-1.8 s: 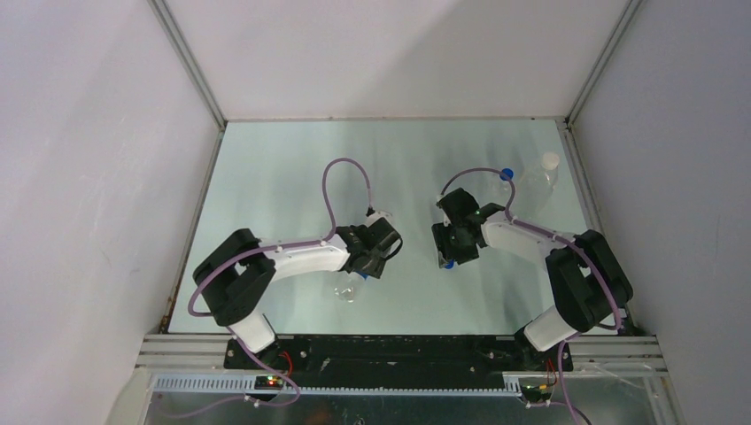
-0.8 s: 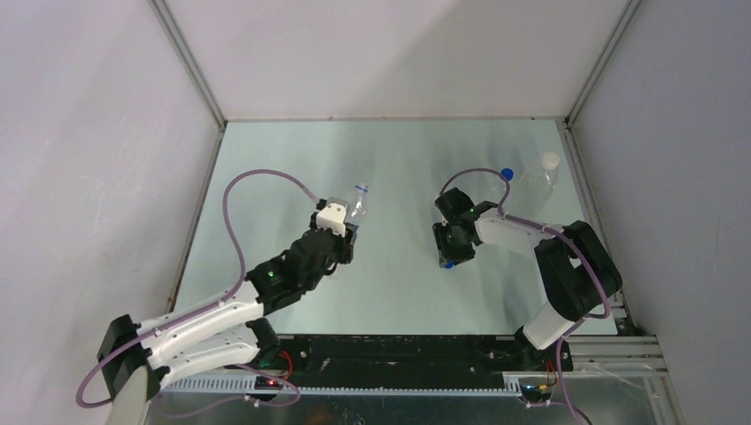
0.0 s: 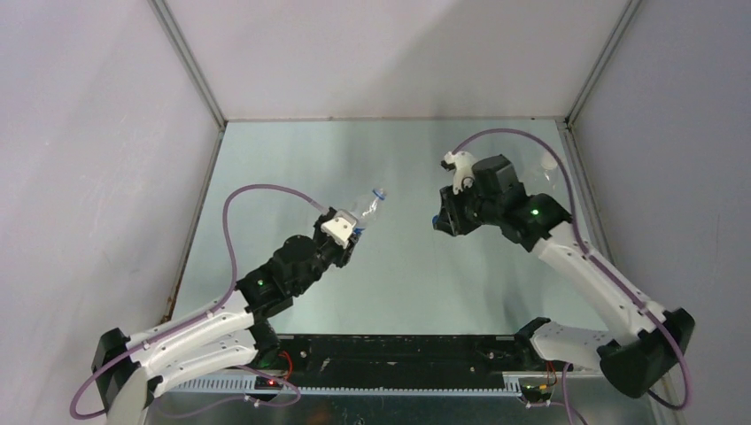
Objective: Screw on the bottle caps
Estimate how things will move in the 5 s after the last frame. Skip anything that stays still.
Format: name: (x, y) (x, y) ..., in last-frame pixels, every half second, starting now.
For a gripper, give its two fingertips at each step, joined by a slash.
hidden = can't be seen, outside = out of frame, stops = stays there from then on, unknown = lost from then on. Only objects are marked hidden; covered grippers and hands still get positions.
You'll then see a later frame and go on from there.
clear bottle with blue label: (364, 216) (383, 238) (389, 245) (389, 252) (386, 255) (381, 246) (377, 235) (377, 234) (381, 243) (385, 251) (387, 246)
blue bottle cap: (438, 221) (434, 230) (426, 236) (422, 244) (417, 245) (410, 234) (405, 222) (404, 218) (407, 227) (412, 235) (413, 228)
robot's left gripper: (346, 222)/(359, 232) (373, 235)/(380, 250) (380, 242)/(385, 258) (378, 249)/(382, 265) (378, 254)/(381, 269) (373, 240)/(379, 254) (368, 230)/(376, 242) (371, 232)/(380, 243) (378, 244)/(385, 255) (381, 249)/(387, 261) (379, 240)/(387, 252)
robot's right gripper: (437, 224)/(443, 221) (434, 233)/(436, 226) (426, 240)/(427, 231) (422, 248)/(422, 239) (419, 251)/(419, 242) (410, 234)/(412, 228) (406, 222)/(412, 221) (405, 218)/(410, 217) (411, 231)/(415, 229) (414, 239)/(417, 236) (412, 229)/(417, 228)

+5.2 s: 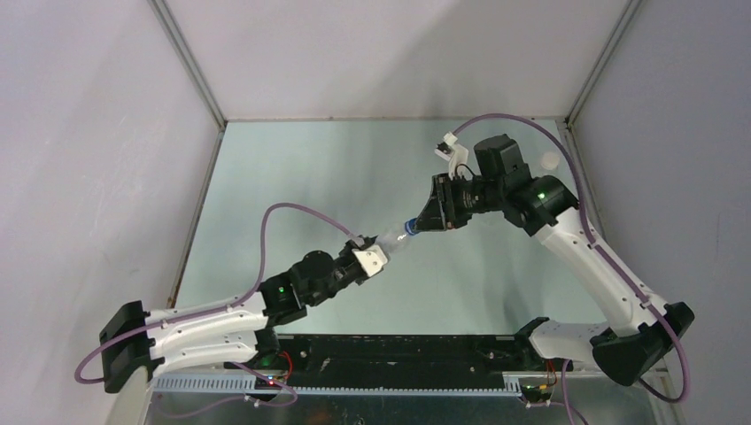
clear bottle with blue label: (387, 244) (378, 236) (360, 225) (359, 224) (356, 221) (361, 227) (370, 240) (382, 255) (389, 263) stops
blue bottle cap: (413, 227) hidden hidden hidden (426, 259) (424, 256) (424, 246) (425, 241) (423, 247) (420, 252) (418, 254)
robot's left gripper: (381, 239)/(388, 251) (364, 246)/(373, 255) (347, 234)/(358, 242) (346, 231)/(357, 239) (344, 231)/(355, 239) (344, 232)/(356, 240) (356, 245)/(365, 255) (374, 259)/(379, 272) (383, 262)/(386, 276) (384, 264)/(387, 277) (385, 268)/(388, 281)
robot's right gripper: (414, 227)/(419, 225) (436, 212)/(441, 210) (432, 261)/(438, 259) (422, 261)/(432, 256) (419, 260)/(431, 254) (423, 261)/(430, 257) (424, 241)/(430, 236) (423, 243)/(425, 235) (423, 251)/(422, 240) (420, 258)/(418, 247) (419, 260)/(417, 249)

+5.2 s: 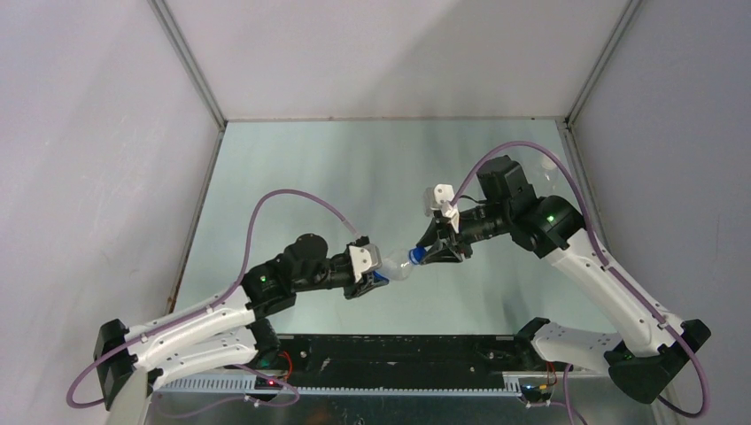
clear bottle with blue label: (390, 269) (388, 263) (388, 265) (382, 248) (378, 236) (380, 234) (382, 240) (392, 258) (394, 264) (393, 262) (378, 244)
blue bottle cap: (418, 254) (414, 247) (413, 249) (406, 234) (402, 222) (402, 219) (404, 225) (418, 247) (421, 253) (418, 253) (402, 233)
robot's left gripper: (386, 268)/(389, 281) (385, 262)/(390, 274) (386, 267)/(389, 279) (375, 249)/(381, 260) (366, 234)/(374, 244) (368, 231)/(377, 240) (374, 239)/(382, 250) (391, 258)/(394, 271) (392, 263)/(394, 276) (391, 264)/(394, 276) (368, 238)/(374, 249)
robot's right gripper: (418, 259)/(416, 248) (414, 251)/(413, 241) (413, 253)/(411, 243) (405, 238)/(408, 230) (399, 220)/(406, 221) (392, 209)/(411, 210) (420, 227)/(432, 204) (427, 254)/(426, 225) (425, 261)/(422, 236) (422, 258)/(420, 249) (402, 230)/(405, 228)

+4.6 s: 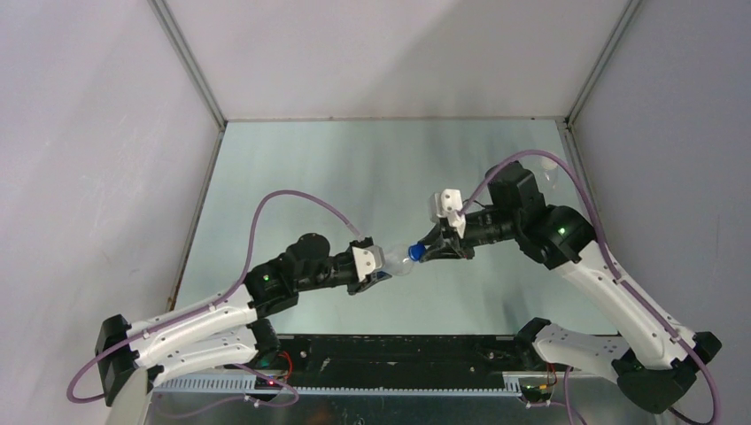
clear bottle with blue label: (393, 262) (372, 236) (370, 231) (382, 251) (386, 258) (386, 258) (377, 245) (372, 237) (382, 248) stops
blue bottle cap: (417, 252) (396, 225) (392, 220) (405, 242) (410, 250) (410, 250) (400, 235) (395, 227) (406, 240) stops
robot's left gripper: (389, 261)/(392, 274) (360, 233)/(367, 242) (359, 229)/(365, 239) (376, 252)/(379, 264) (379, 257)/(381, 270) (379, 258)/(381, 270) (367, 245)/(371, 257) (359, 233)/(365, 244) (374, 250)/(377, 262) (379, 254)/(382, 266) (378, 255)/(381, 267)
robot's right gripper: (418, 251)/(418, 249) (397, 225)/(401, 225) (411, 222)/(422, 207) (422, 256)/(418, 228) (416, 259)/(411, 235) (411, 256)/(408, 244) (398, 238)/(400, 229) (391, 221)/(402, 213) (420, 256)/(418, 228) (417, 256)/(413, 232) (411, 252)/(409, 239)

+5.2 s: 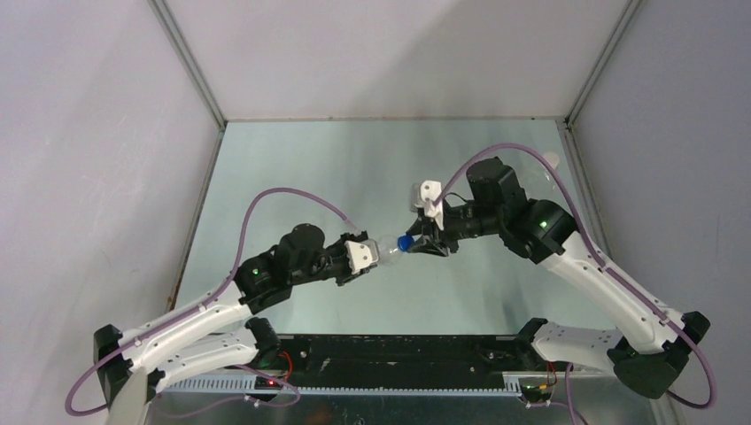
clear bottle with blue label: (384, 250) (375, 241) (380, 248) (389, 259) (385, 251) (374, 235) (380, 242) (389, 253) (388, 250) (384, 239) (373, 223)
blue bottle cap: (405, 243) (397, 236) (403, 243) (412, 253) (406, 247) (395, 228) (401, 235) (408, 249) (408, 244) (404, 229) (395, 208)
robot's left gripper: (374, 252)/(377, 264) (354, 240)/(360, 250) (367, 242)/(371, 254) (379, 261)/(381, 273) (379, 258)/(381, 270) (360, 232)/(366, 241) (367, 236)/(372, 247) (383, 256)/(385, 267) (385, 254)/(387, 266) (379, 238)/(384, 249) (367, 220)/(375, 227)
robot's right gripper: (406, 248)/(406, 236) (389, 231)/(397, 229) (409, 255)/(413, 228) (417, 269)/(413, 245) (409, 255)/(409, 252) (393, 227)/(398, 225) (408, 239)/(414, 214) (413, 258)/(410, 233) (409, 257)/(407, 239) (401, 234)/(403, 225) (391, 212)/(404, 206)

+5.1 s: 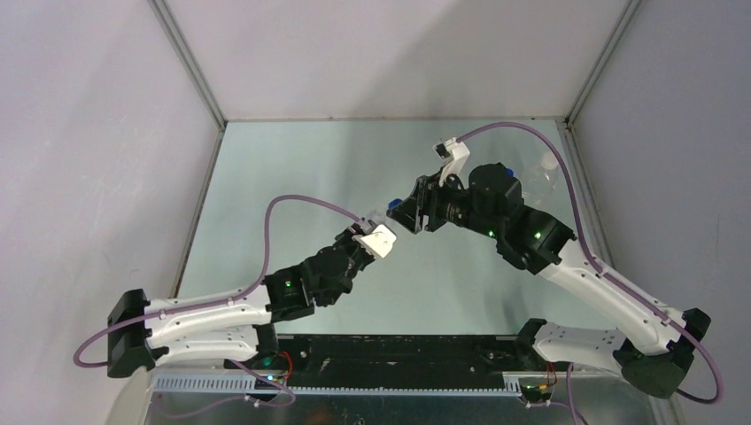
clear bottle with blue label: (372, 222) (375, 224) (382, 229) (448, 227) (528, 230) (525, 221) stops
blue bottle cap: (394, 207) hidden hidden hidden hidden hidden hidden hidden hidden (541, 195) (541, 195)
robot's left gripper: (367, 220)/(375, 228) (374, 225)/(383, 233) (368, 220)/(391, 239) (322, 202)/(358, 218) (255, 197)/(294, 197) (260, 202)/(298, 203) (259, 201)/(298, 201) (260, 201)/(298, 202) (260, 201)/(299, 202) (248, 192)/(289, 193) (181, 197)/(228, 192)
robot's right gripper: (389, 210)/(404, 203) (384, 206)/(399, 198) (393, 206)/(402, 202) (464, 202)/(474, 199) (538, 206)/(550, 208) (536, 197)/(547, 199) (532, 193)/(543, 195) (527, 195)/(545, 198) (526, 194)/(553, 199) (560, 192)/(606, 205) (617, 227)/(666, 253)

